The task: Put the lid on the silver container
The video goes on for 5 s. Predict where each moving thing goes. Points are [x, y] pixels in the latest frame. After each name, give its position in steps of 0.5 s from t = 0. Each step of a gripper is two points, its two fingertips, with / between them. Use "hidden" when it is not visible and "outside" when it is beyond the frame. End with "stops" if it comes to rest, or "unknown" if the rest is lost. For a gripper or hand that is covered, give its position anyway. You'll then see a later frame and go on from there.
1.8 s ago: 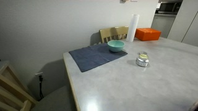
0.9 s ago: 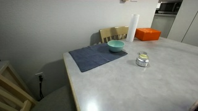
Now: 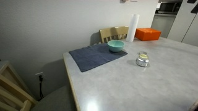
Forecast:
gripper: [193, 12]/[190, 3] [186, 19]/[179, 13] [178, 23]/[169, 18] [177, 24]/[167, 20] [172, 41]/[161, 40] [166, 45]/[156, 44] [157, 49]/[147, 49] [150, 50]/[141, 50] [147, 52]/[138, 52] [147, 53]/[138, 53] [147, 53]/[139, 53]

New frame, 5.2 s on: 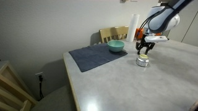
gripper: [146, 53]/[139, 53] [142, 53]/[140, 54] [146, 55]/[139, 55] [150, 57]/[139, 57] [148, 58]/[141, 58] [151, 58]/[140, 58] [152, 55]/[141, 55] [152, 54]/[141, 54] [151, 53]/[140, 53] [151, 52]/[140, 53] [149, 54]/[139, 55]

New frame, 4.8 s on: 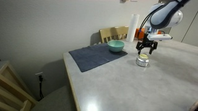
clear glass lid: [143, 55] [143, 55] [143, 55] [143, 55] [143, 55] [143, 53] [143, 50] [144, 51] [145, 53] [146, 56] [145, 57]
gripper: [150, 54]/[140, 54] [149, 55]/[139, 55] [149, 55]/[139, 55] [148, 55]/[140, 56] [147, 55]/[140, 56] [146, 53]/[139, 54] [146, 47]/[138, 49] [148, 49]/[139, 51] [151, 52]/[142, 54] [150, 55]/[142, 57] [149, 56]/[142, 58]

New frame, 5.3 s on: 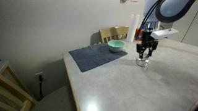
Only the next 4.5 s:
gripper: [149, 56]/[141, 58] [148, 54]/[140, 56] [148, 55]/[140, 56] [147, 56]/[140, 57] [147, 57]/[139, 59] [146, 57]/[139, 59] [147, 56]/[139, 57] [148, 56]/[139, 58] [147, 56]/[137, 59] [146, 50]/[136, 53]

